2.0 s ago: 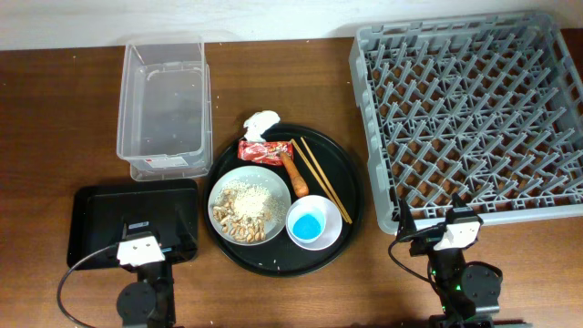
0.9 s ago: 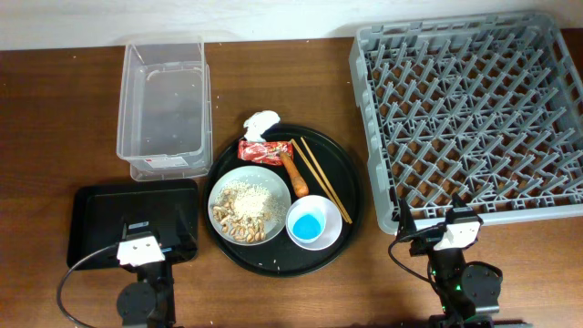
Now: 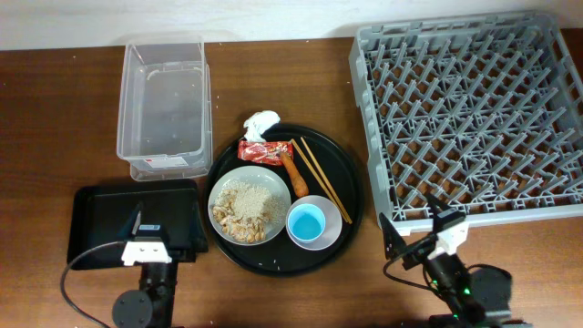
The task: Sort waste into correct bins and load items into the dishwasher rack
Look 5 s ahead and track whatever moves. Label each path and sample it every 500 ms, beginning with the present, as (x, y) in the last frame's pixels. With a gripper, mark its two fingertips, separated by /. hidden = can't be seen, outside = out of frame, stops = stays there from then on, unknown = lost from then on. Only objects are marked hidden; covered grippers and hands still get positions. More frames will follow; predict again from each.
blue cup: (306, 223) (306, 223) (306, 223) (306, 223) (302, 172) (308, 125) (329, 121) (435, 133) (502, 177) (488, 192) (488, 192)
robot's left gripper: (142, 203)/(193, 203) (139, 138)/(192, 138) (206, 164)/(241, 172) (292, 209)/(308, 221) (303, 165)/(303, 165) (298, 129)/(298, 129) (298, 130)/(299, 129) (292, 132)/(303, 131) (290, 133)/(303, 132) (287, 148)/(306, 150) (190, 136)/(228, 136)
robot's right gripper: (382, 212)/(424, 193) (387, 161)/(433, 151) (380, 170)/(417, 169) (391, 179)/(434, 190) (388, 179)/(426, 188) (336, 153)/(345, 137) (314, 153)/(319, 135) (448, 154)/(471, 158) (487, 178)/(510, 193) (486, 125)/(524, 145) (325, 201)/(353, 190)

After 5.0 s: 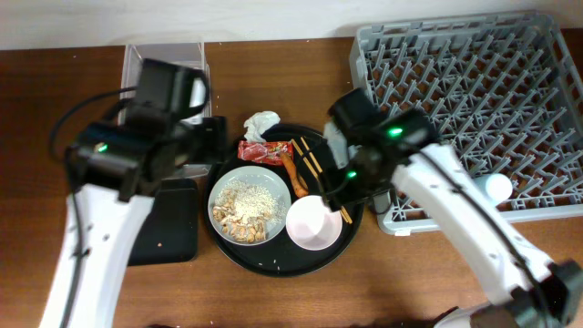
pale pink bowl: (313, 222) (321, 208) (373, 140) (474, 88) (460, 102) (441, 118) stops
wooden chopstick: (326, 179) (326, 179) (326, 179) (326, 179) (326, 179) (326, 179) (326, 179) (330, 177) (350, 163) (370, 149) (386, 138)
robot's left gripper: (190, 136)/(228, 136) (130, 141)/(186, 128) stops
robot's right gripper: (325, 201)/(353, 190) (337, 228)/(340, 228) (437, 108)/(438, 108) (492, 83)/(492, 83) (450, 87)/(453, 86) (417, 105)/(449, 86) (304, 183)/(319, 174) (328, 190)/(331, 189) (361, 125)/(362, 125) (347, 137)/(360, 132) (317, 202)/(324, 198)

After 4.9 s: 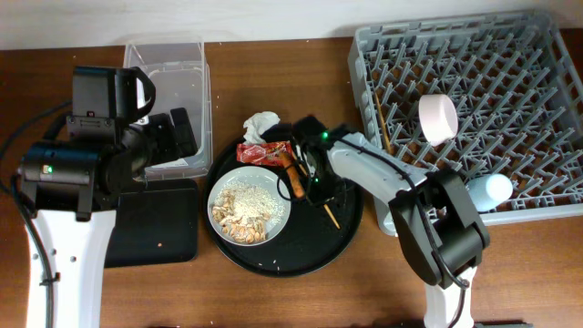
wooden chopstick: (313, 186) (340, 169) (366, 153) (387, 139) stops
orange carrot: (293, 174) (293, 174) (293, 174) (293, 174) (294, 174) (297, 173) (236, 154) (148, 209) (151, 231) stops
crumpled white napkin: (261, 126) (261, 126) (262, 126) (262, 127) hidden (262, 127) (262, 127) (262, 127) (262, 127) (253, 125) (204, 117)
robot's left gripper: (130, 141)/(186, 128) (130, 141)/(186, 128) (130, 141)/(186, 128) (151, 126)/(204, 115) (282, 165)/(312, 161) (295, 175)/(309, 172) (244, 149)/(251, 147) (143, 224)/(149, 220) (190, 139)/(224, 124) (243, 123)/(274, 127) (236, 102)/(236, 102)
robot's right gripper: (314, 203)/(325, 197) (355, 131)/(355, 131) (375, 126)/(400, 122) (428, 108)/(491, 109) (415, 126)/(473, 125) (413, 128)/(471, 127) (413, 129)/(471, 128) (413, 129)/(471, 128) (414, 130)/(472, 129) (410, 133)/(467, 132) (409, 133)/(466, 132)

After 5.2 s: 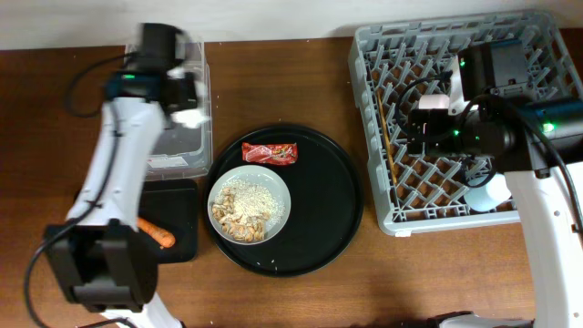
crumpled white napkin: (188, 114) (168, 131) (163, 136) (163, 136) (163, 136) (162, 136) (161, 136) (160, 136) (160, 136) (160, 136) hidden
red snack wrapper: (270, 153) (270, 153) (276, 151) (271, 153) (261, 154) (252, 154) (247, 152) (241, 150) (234, 150) hidden (168, 131)
grey plate: (250, 205) (250, 205) (250, 207) (250, 209) (251, 213) (254, 216) (258, 217) stops
rice and peanut shells: (246, 212) (246, 212) (246, 214) (247, 216) (249, 220) (254, 223) (258, 224) stops
robot's left gripper: (181, 96)/(181, 96) (240, 132)/(261, 136) (294, 150)/(308, 163) (298, 151)/(313, 164) (284, 150)/(294, 158) (269, 140)/(278, 146) (269, 144)/(276, 148) (256, 143)/(262, 148) (243, 148)/(243, 148) (260, 103)/(260, 103) (157, 70)/(193, 77)

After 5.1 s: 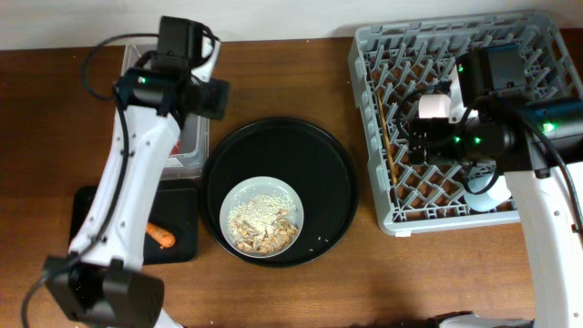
orange carrot: (151, 231) (151, 231) hidden hidden (149, 231) (149, 231) (149, 231) (149, 231) (149, 231) (154, 224) (159, 215)
grey plate: (262, 217) (262, 217) (252, 207) (242, 199) (242, 199) (243, 196) (246, 188) (233, 175) (159, 178) (132, 191) (113, 196)
rice and peanut shells: (262, 224) (262, 224) (252, 215) (242, 206) (242, 205) (243, 203) (243, 195) (229, 181) (159, 186) (137, 213) (119, 232)
robot's left gripper: (179, 87)/(218, 97) (247, 218)/(247, 218) (225, 192)/(225, 192) (238, 158)/(254, 162) (273, 209)/(285, 214) (279, 202)/(286, 208) (278, 206)/(282, 209) (282, 192)/(282, 192) (211, 175)/(211, 175) (166, 179)/(166, 179) (117, 181)/(117, 181)

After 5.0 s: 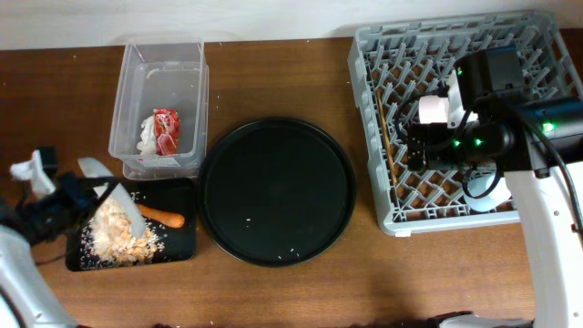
grey plate: (113, 196) (116, 166) (284, 56) (379, 100) (397, 111) stops
robot's left gripper: (117, 181)/(117, 181) (113, 183)/(113, 183) (324, 74)/(324, 74) (382, 101)/(382, 101) (287, 97)/(322, 94) (126, 138)/(193, 141) (125, 139)/(193, 141) (126, 140)/(193, 142) (124, 153)/(191, 157) (94, 183)/(159, 175) (148, 208)/(199, 208)
robot's right gripper: (409, 152)/(466, 150) (409, 151)/(466, 149) (453, 151)/(508, 174) (459, 156)/(514, 179) (455, 149)/(512, 167) (411, 173)/(462, 178) (423, 185)/(485, 152) (384, 209)/(429, 190) stops

